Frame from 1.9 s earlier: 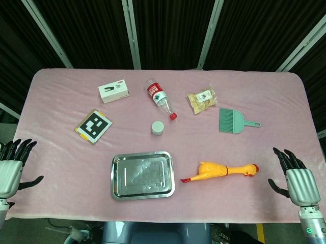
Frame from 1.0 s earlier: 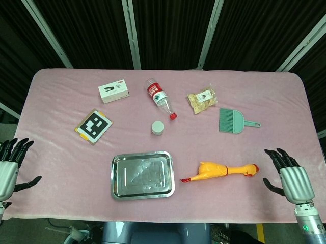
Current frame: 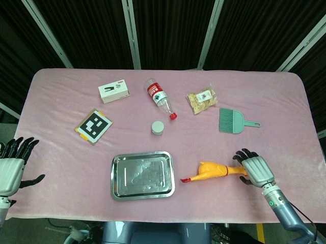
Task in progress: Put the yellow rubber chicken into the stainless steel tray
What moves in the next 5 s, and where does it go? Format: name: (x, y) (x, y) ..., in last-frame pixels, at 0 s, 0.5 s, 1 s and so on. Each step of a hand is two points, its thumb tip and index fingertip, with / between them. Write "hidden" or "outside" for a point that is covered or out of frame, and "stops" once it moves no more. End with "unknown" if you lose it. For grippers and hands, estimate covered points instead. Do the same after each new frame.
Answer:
yellow rubber chicken: (220, 171) (220, 171) (216, 164) (213, 159) (205, 159) (192, 165) (184, 160) (181, 151) (180, 151) (182, 152) (184, 150)
left hand: (44, 175)/(39, 140) (47, 174)/(43, 140) (47, 175)/(42, 140) (49, 175)/(45, 141) (62, 175)/(62, 140) (92, 174)/(100, 139) (128, 174)/(143, 141) (152, 174)/(168, 142) (161, 168)/(173, 137) (166, 160)/(175, 137) (170, 153)/(178, 136)
right hand: (240, 177)/(233, 158) (240, 177)/(235, 162) (237, 173)/(235, 162) (233, 170)/(233, 161) (227, 169)/(227, 161) (216, 171)/(215, 162) (209, 165)/(208, 157) (204, 158)/(204, 150) (204, 158)/(203, 150) (205, 160)/(205, 152) (207, 161)/(207, 152)

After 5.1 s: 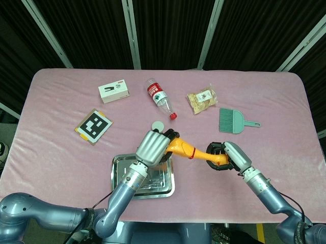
yellow rubber chicken: (185, 150) (186, 150) (185, 150) (184, 151) (185, 151) (187, 148) (185, 151) (184, 151) (187, 149) (173, 158) (148, 171)
left hand: (171, 152)/(179, 136) (172, 153)/(178, 137) (174, 160)/(180, 126) (175, 154)/(179, 138) (175, 156)/(179, 136) (176, 160)/(180, 126) (175, 154)/(178, 137) (175, 155)/(177, 138) (166, 161)/(172, 123) (134, 154)/(134, 113) (103, 150)/(97, 110)
right hand: (207, 161)/(207, 152) (208, 160)/(208, 151) (208, 160)/(207, 151) (206, 163)/(206, 154) (207, 162)/(207, 154) (209, 159)/(209, 151) (207, 162)/(208, 153) (207, 162)/(207, 154) (210, 160)/(210, 152) (196, 166)/(196, 157) (174, 175)/(171, 164)

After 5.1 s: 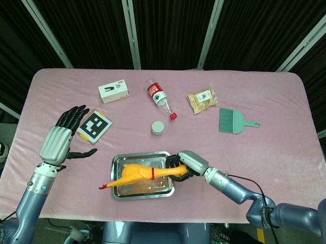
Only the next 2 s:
yellow rubber chicken: (144, 174) (135, 176) (138, 175) (141, 171) (142, 175)
left hand: (97, 149)/(89, 109) (95, 147)/(87, 109) (95, 146)/(87, 107) (93, 145)/(84, 107) (84, 142)/(72, 106)
right hand: (170, 176)/(167, 166) (160, 177)/(157, 167) (163, 178)/(157, 163) (169, 180)/(157, 147) (181, 168)/(172, 141)

